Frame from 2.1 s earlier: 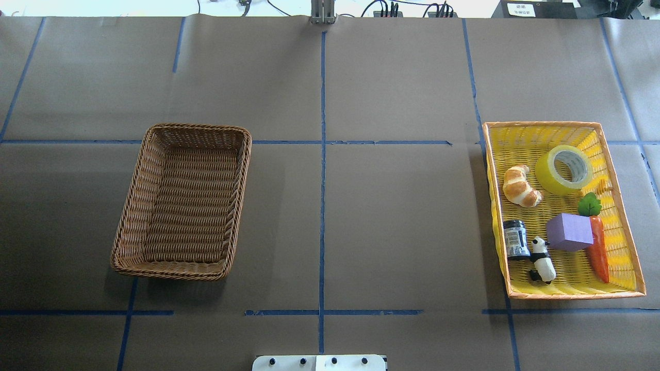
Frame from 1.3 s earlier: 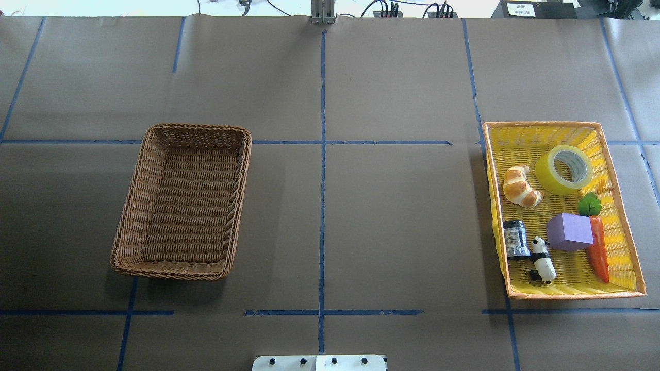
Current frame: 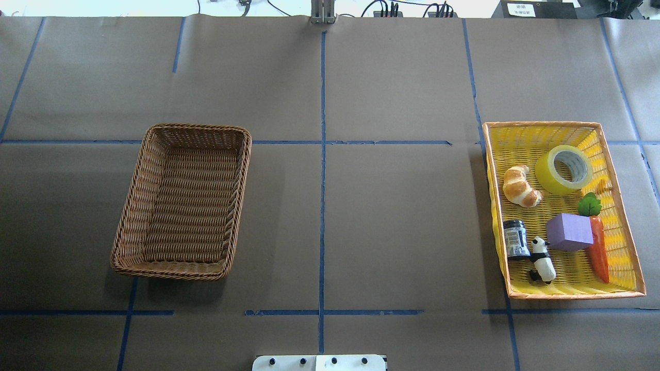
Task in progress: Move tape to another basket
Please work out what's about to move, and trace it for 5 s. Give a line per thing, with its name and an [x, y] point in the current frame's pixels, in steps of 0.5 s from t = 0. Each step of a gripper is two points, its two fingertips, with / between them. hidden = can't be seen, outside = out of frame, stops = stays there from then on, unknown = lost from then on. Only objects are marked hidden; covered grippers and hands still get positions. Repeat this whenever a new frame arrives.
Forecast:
yellow tape roll: [564, 170] [564, 170] [564, 170] [564, 170] [564, 170] [564, 170] [562, 170] [557, 170] [554, 155] [528, 133] [484, 120]
robot's right gripper: outside [632, 136]/[659, 116] [592, 141]/[618, 122] [578, 158]/[603, 139] [570, 167]/[594, 149] [563, 174]/[585, 156] [560, 169]/[573, 159] [564, 165]/[568, 161] [564, 154]/[569, 151] [541, 133]/[548, 131] [498, 120]/[505, 119]

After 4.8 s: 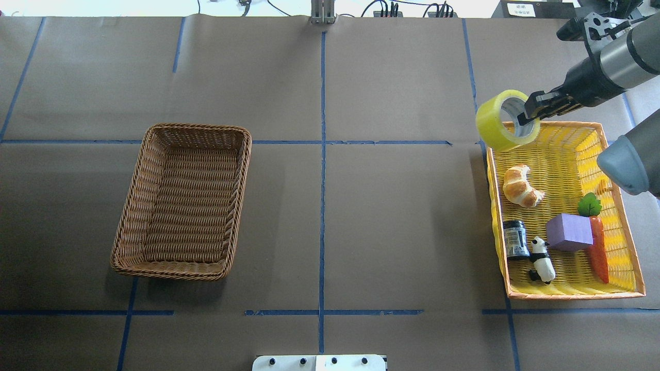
yellow tape roll: [507, 120] [453, 121] [398, 122] [359, 139] [341, 174] [336, 195] [333, 208] [327, 223] [316, 233] [309, 237] [306, 239]
robot's left gripper: outside outside [8, 129]/[39, 138] [101, 145]/[128, 145] [177, 155]/[198, 142] [226, 173]/[241, 147] [267, 202]/[271, 170] [286, 204]/[286, 168] [293, 215]/[295, 180] [313, 237]/[317, 203] [323, 242]/[327, 208]
robot's right gripper: [519, 123]/[525, 123] [473, 121]/[480, 122] [411, 127]/[418, 129] [370, 145]/[376, 147] [348, 181]/[353, 182] [342, 198]/[346, 198] [336, 210]/[339, 211] [328, 223]/[329, 225] [314, 234]/[315, 236] [307, 237]/[309, 239] [306, 239]/[307, 241]

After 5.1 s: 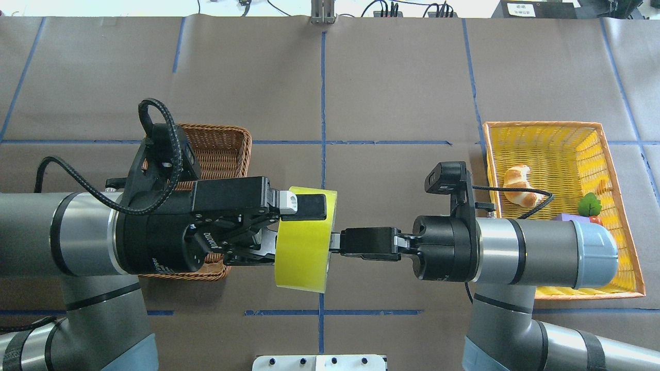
yellow tape roll: [305, 239] [305, 240] [306, 239] [310, 248] [308, 244] [300, 231] [283, 189] [257, 179] [229, 178] [201, 177] [181, 190]
robot's left gripper: [324, 242]/[328, 207] [326, 241]/[330, 207] [339, 238]/[343, 216] [345, 230]/[346, 222] [343, 225]/[344, 216] [335, 211]/[335, 201] [311, 161]/[311, 150] [287, 157]/[289, 149] [265, 168]/[271, 164] [229, 174]/[236, 171] [206, 188]/[214, 187]
robot's right gripper: [305, 239]/[307, 241] [305, 240]/[306, 242] [305, 239]/[306, 241] [305, 233]/[309, 237] [314, 230]/[319, 239] [325, 223]/[328, 233] [347, 196]/[356, 208] [379, 138]/[407, 158] [414, 133]/[451, 144] [457, 131]/[496, 132] [482, 133]/[521, 128]

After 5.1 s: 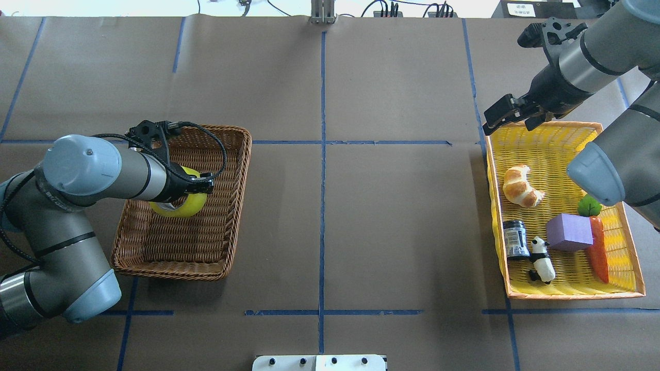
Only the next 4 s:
robot's left gripper: [205, 190]/[213, 189] [195, 199]/[217, 197] [161, 182]/[199, 191] [53, 132]/[88, 150] outside outside outside outside outside
robot's right gripper: [484, 133]/[522, 128] [487, 134]/[525, 129] [506, 131]/[544, 126] [585, 134]/[618, 123] outside outside outside stops

